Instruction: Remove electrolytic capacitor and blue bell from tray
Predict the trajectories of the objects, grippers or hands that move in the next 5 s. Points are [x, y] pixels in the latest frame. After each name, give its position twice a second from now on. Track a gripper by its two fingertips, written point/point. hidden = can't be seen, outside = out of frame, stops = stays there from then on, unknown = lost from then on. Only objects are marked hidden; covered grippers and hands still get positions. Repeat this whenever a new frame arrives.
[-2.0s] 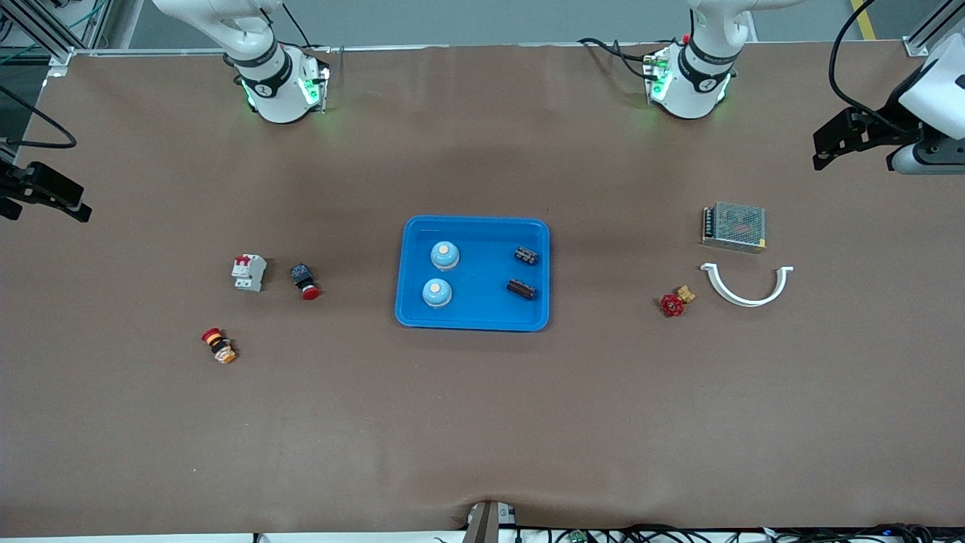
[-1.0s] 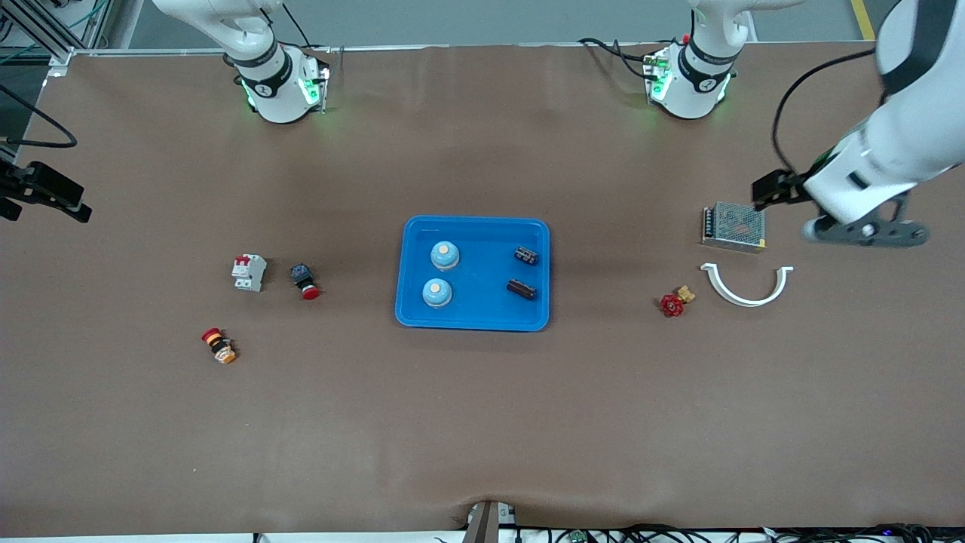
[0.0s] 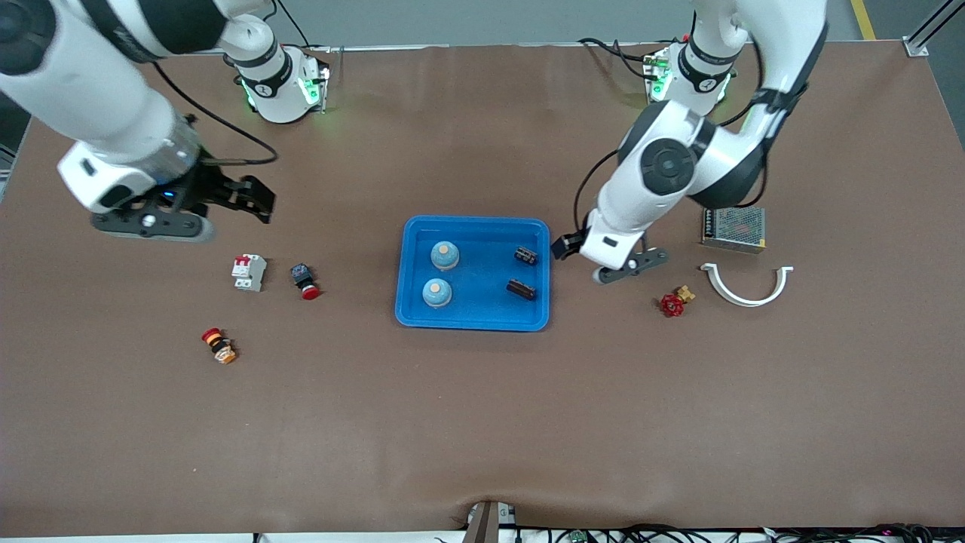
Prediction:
short black electrolytic capacitor: [526, 255] [526, 255] hidden hidden [517, 270] [549, 272] [620, 275] [702, 275] [737, 273] stops
robot's left gripper: [564, 256]/[603, 241] [526, 262]/[556, 243] [516, 261]/[535, 239] [517, 259]/[530, 241] [519, 265]/[526, 255] [553, 268]/[563, 257] [631, 269]/[644, 260] [709, 271]/[724, 265] [745, 267]/[761, 263] [752, 271]/[767, 267] [745, 275]/[759, 272]
robot's right gripper: [207, 214]/[265, 218] [309, 239]/[360, 245] [359, 264]/[404, 271] [376, 289]/[418, 296] [382, 297]/[423, 304] [395, 298]/[435, 303] [406, 296]/[445, 300] [411, 295]/[449, 298] stops

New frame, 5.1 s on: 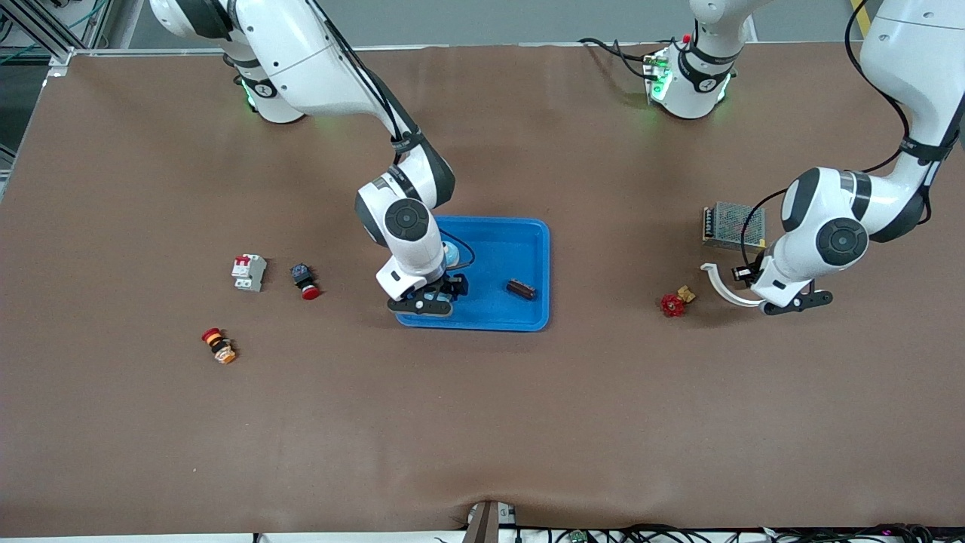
blue bell: [437, 293] [437, 293] hidden hidden [175, 303] [159, 300] [141, 293] [153, 289] [168, 287] [181, 287] [189, 287]
long dark electrolytic capacitor: [522, 288] [522, 288] [522, 288] [522, 288] [522, 288] [522, 288] [522, 288] [519, 292] [515, 298] [521, 303] [537, 310]
robot's left gripper: [743, 276]/[757, 273] [734, 277]/[753, 273] [738, 279]/[778, 270] [724, 281]/[764, 267] [662, 281]/[699, 262] [584, 281]/[613, 258] [536, 284]/[557, 261] [516, 294]/[532, 271] [510, 300]/[522, 280] [512, 297]/[518, 287] [540, 306]/[547, 295]
robot's right gripper: [416, 294]/[454, 297] [423, 296]/[449, 298] [417, 299]/[444, 300] [315, 310]/[346, 299] [191, 320]/[219, 299] [144, 315]/[167, 291] [127, 302]/[148, 280] [144, 300]/[164, 278] [157, 299]/[177, 278] [170, 296]/[189, 277] [179, 298]/[198, 279]

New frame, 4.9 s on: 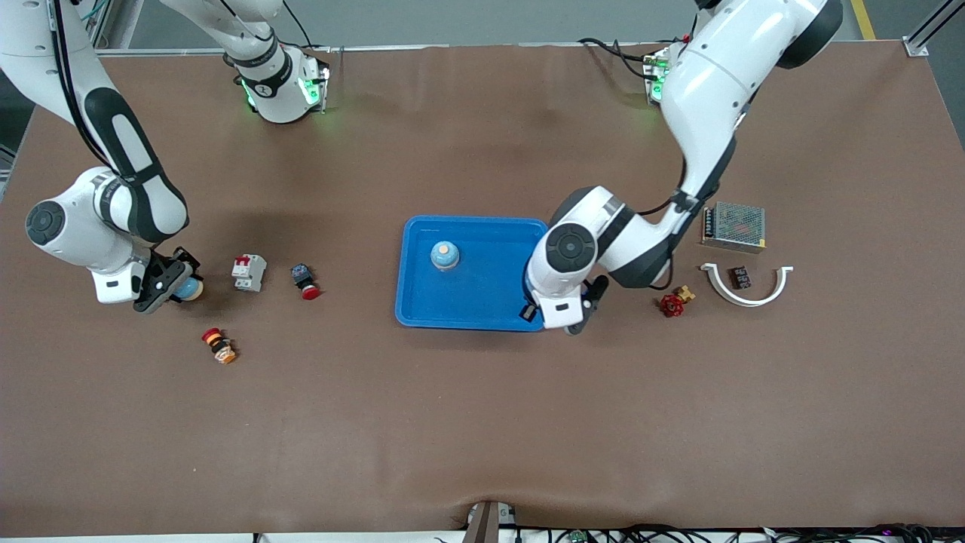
long dark electrolytic capacitor: [532, 309] [573, 313] [631, 323] [696, 330] [746, 332] [745, 333] stops
robot's left gripper: [533, 306]/[540, 295] [573, 309]/[582, 298] [633, 318]/[644, 309] [690, 325]/[702, 318] [747, 326]/[760, 319] [744, 331]/[756, 326] [734, 329]/[745, 322] [726, 336]/[757, 316] [743, 344]/[780, 322] [783, 338]/[830, 320] [818, 327]/[869, 309]
robot's right gripper: [178, 298]/[197, 278] [183, 299]/[203, 279] [167, 310]/[196, 280] [145, 314]/[179, 284] [178, 294]/[219, 273] [254, 266]/[299, 260] [336, 243]/[380, 243] [393, 236]/[433, 240] [403, 247]/[443, 252] [428, 252]/[464, 257] [422, 258]/[459, 262]

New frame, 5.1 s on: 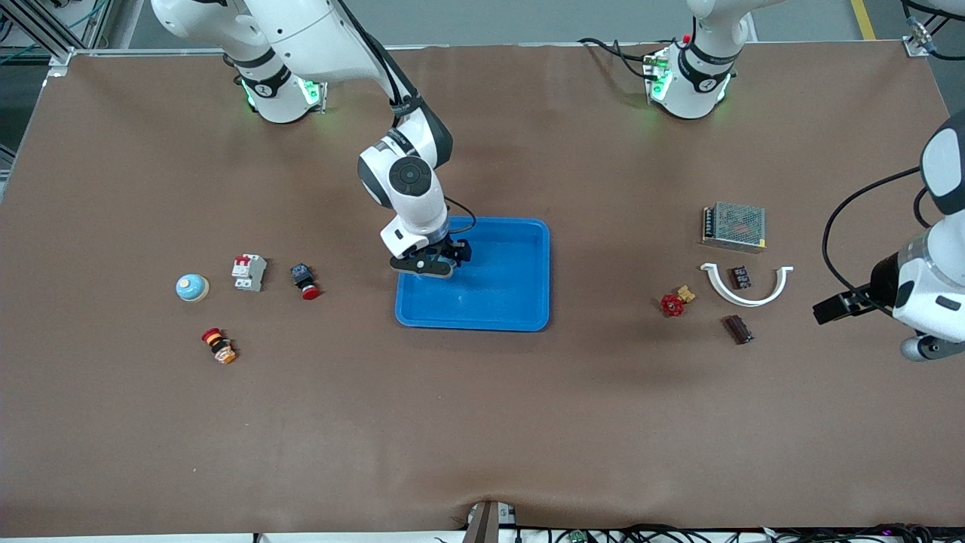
robot's left gripper: [821, 319]/[874, 302] [817, 287]/[874, 274] [806, 233]/[866, 225] [799, 197]/[860, 191] [800, 195]/[860, 189] [800, 191]/[861, 186] [802, 190]/[863, 184] [798, 189]/[860, 184] [796, 189]/[858, 184] [784, 189]/[845, 186] [793, 188]/[856, 185]
robot's right gripper: [421, 258]/[458, 263] [423, 260]/[459, 264] [430, 262]/[455, 266] [430, 251]/[456, 255] [368, 256]/[400, 251] [261, 303]/[291, 284] [222, 348]/[245, 323] [257, 368]/[273, 343] stops

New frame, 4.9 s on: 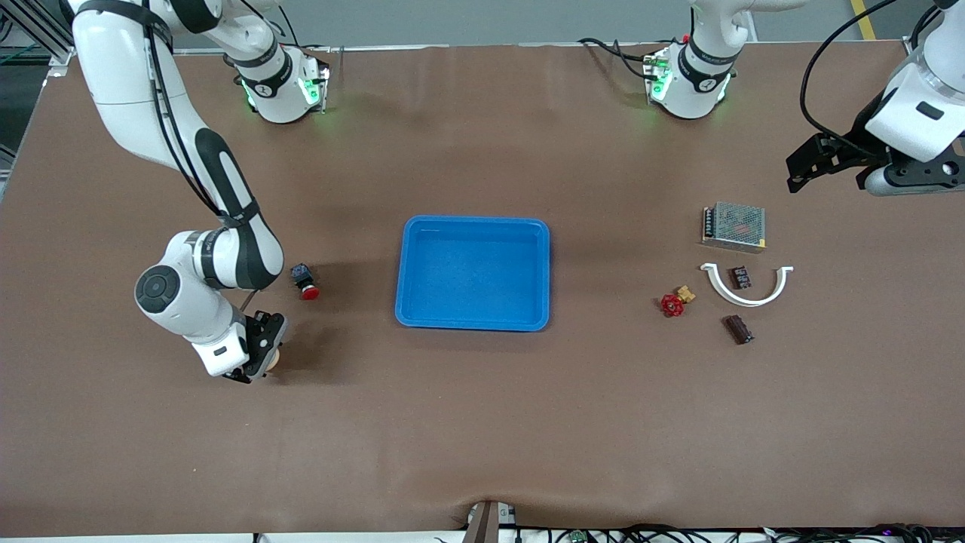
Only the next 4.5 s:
robot's left gripper: [792, 189]/[855, 185] [794, 188]/[857, 185] [793, 186]/[856, 183] [792, 183]/[855, 179] [793, 180]/[856, 177] [793, 179]/[856, 176] [792, 179]/[855, 176] [798, 178]/[862, 174] [802, 176]/[866, 172] [804, 170]/[869, 165]
robot's right gripper: [261, 374]/[276, 346] [256, 380]/[276, 342] [243, 371]/[264, 328] [224, 318]/[263, 283] [195, 224]/[254, 210] [91, 161]/[153, 157] [19, 177]/[80, 183] [7, 216]/[70, 223] [9, 228]/[72, 235] [6, 229]/[69, 236]

